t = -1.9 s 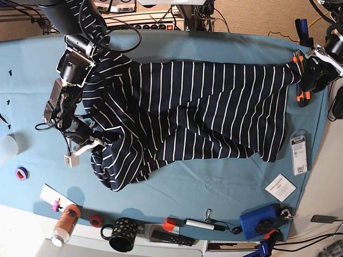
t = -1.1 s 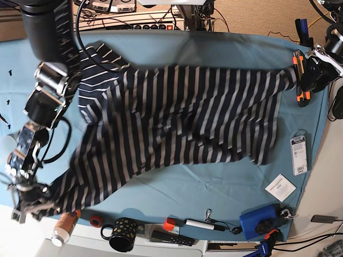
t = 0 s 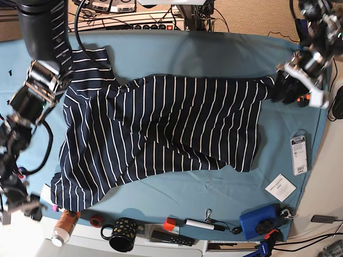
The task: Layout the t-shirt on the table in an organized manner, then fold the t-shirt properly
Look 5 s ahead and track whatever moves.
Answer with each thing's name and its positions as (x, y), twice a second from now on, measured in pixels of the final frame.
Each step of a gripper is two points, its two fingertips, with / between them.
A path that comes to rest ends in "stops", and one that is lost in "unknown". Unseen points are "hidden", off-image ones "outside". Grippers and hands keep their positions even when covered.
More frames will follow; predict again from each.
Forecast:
robot's left gripper: (286, 105)/(275, 104) (274, 125)/(262, 122) (332, 84)/(321, 86) (339, 81)/(328, 83) (339, 81)/(328, 83) (339, 81)/(328, 83) (339, 81)/(328, 83) (338, 83)/(327, 85) stops
robot's right gripper: (44, 217)/(37, 215) (33, 158)/(30, 156) (35, 99)/(32, 97) (55, 74)/(52, 73) (90, 72)/(87, 73) (101, 73)/(100, 73) (72, 100)/(72, 100) (60, 92)/(53, 94) (52, 73)/(44, 73) (72, 71)/(66, 70) (91, 78)/(85, 79)

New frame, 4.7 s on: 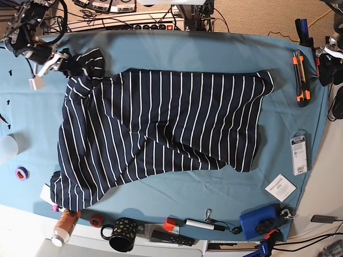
navy striped t-shirt: (154, 126) (154, 126) (154, 126) (154, 126) (154, 126) (156, 135) (161, 160) (163, 182) (161, 203) (142, 236) (149, 238)
robot's left gripper: (337, 85)/(326, 86) (337, 85)/(326, 86) (285, 83)/(273, 83) (281, 88)/(270, 88) (274, 88)/(263, 87) (256, 92)/(255, 92) (294, 148)/(293, 148) (313, 175)/(312, 175) (279, 232)/(278, 232) outside outside
robot's right gripper: (84, 68)/(78, 69) (94, 80)/(88, 80) (89, 78)/(89, 78) (89, 78)/(89, 78) (89, 78)/(89, 78) (83, 85)/(83, 85) (24, 192)/(24, 192) (19, 210)/(19, 210) (27, 246)/(27, 246) outside outside

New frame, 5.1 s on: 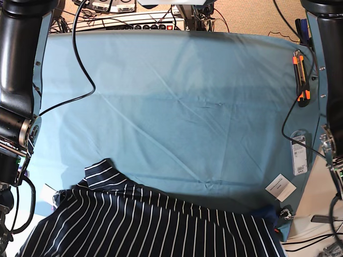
navy striped t-shirt: (150, 238) (157, 210) (163, 182) (169, 157) (172, 143) (174, 130) (172, 124) (171, 122) stops
robot's left gripper: outside outside (301, 186)/(300, 185) (278, 116)/(277, 116) (296, 96)/(296, 96) (299, 80)/(299, 80) (299, 77)/(298, 77) (303, 78)/(298, 76) (305, 94)/(300, 92) (307, 106)/(301, 103) (307, 106)/(301, 103)
robot's right gripper: outside outside (34, 209)/(33, 209) (68, 124)/(68, 124) (62, 92)/(61, 92) (55, 47)/(54, 47) (62, 42)/(61, 43) (64, 24)/(56, 27) (48, 69)/(39, 70) (55, 93)/(48, 92) (57, 91)/(56, 91)

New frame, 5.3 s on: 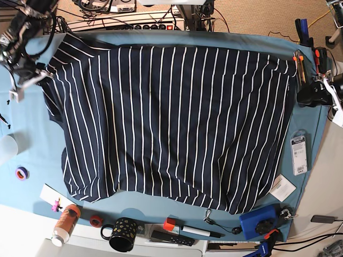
navy striped t-shirt: (169, 121) (163, 118) (163, 118) (163, 118) (163, 118) (163, 118) (163, 118) (163, 118) (163, 117) (163, 117) (165, 126)
robot's left gripper: (305, 106)/(300, 104) (297, 104)/(291, 102) (297, 104)/(291, 102) (299, 82)/(292, 78) (295, 77)/(286, 75) (289, 69)/(281, 66) (286, 68)/(278, 64) (286, 69)/(278, 65) (287, 66)/(279, 63) (284, 69)/(283, 68) (296, 85)/(296, 84)
robot's right gripper: (48, 78)/(47, 78) (38, 67)/(38, 67) (25, 78)/(20, 76) (30, 82)/(26, 81) (37, 65)/(32, 64) (43, 56)/(39, 56) (46, 49)/(41, 49) (47, 52)/(43, 51) (63, 42)/(59, 41) (65, 45)/(64, 44) (41, 68)/(41, 68)

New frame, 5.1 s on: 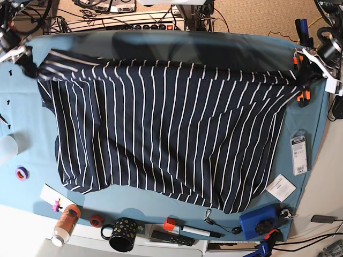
navy striped t-shirt: (165, 128) (166, 137) (167, 140) (165, 144) (165, 146) stops
robot's left gripper: (302, 87)/(301, 87) (300, 103)/(299, 103) (301, 119)/(300, 119) (285, 139)/(284, 139) (284, 146)/(283, 146) (275, 152)/(275, 151) (283, 160)/(272, 157) (286, 160)/(275, 158) (315, 156)/(303, 156) (314, 129)/(303, 128) (315, 129)/(303, 128)
robot's right gripper: (38, 73)/(38, 73) (41, 99)/(40, 99) (49, 127)/(48, 127) (46, 122)/(45, 122) (48, 134)/(47, 133) (47, 134)/(46, 134) (53, 136)/(51, 135) (56, 141)/(53, 140) (20, 146)/(17, 145) (23, 101)/(15, 98) (43, 108)/(38, 104)

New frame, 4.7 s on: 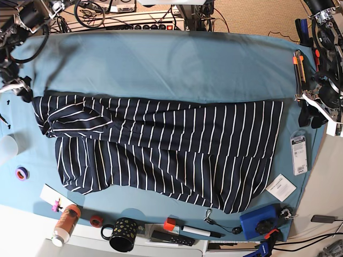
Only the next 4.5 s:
navy striped t-shirt: (163, 148) (163, 148) (163, 148) (163, 148) (159, 146) (155, 144) (152, 140) (152, 126) (151, 105) (151, 102)
robot's left gripper: (315, 129)/(303, 128) (314, 129)/(303, 128) (291, 113)/(281, 113) (284, 110)/(275, 110) (264, 113)/(263, 113) (273, 116)/(273, 116) (272, 108)/(272, 108) (277, 83)/(276, 83) (275, 57)/(275, 57) (274, 52)/(274, 52)
robot's right gripper: (35, 99)/(29, 94) (54, 110)/(49, 106) (56, 109)/(50, 106) (56, 109)/(50, 105) (54, 104)/(53, 104) (34, 100)/(32, 99) (34, 97)/(32, 96) (35, 83)/(34, 83) (29, 68)/(27, 68) (27, 70)/(26, 70)

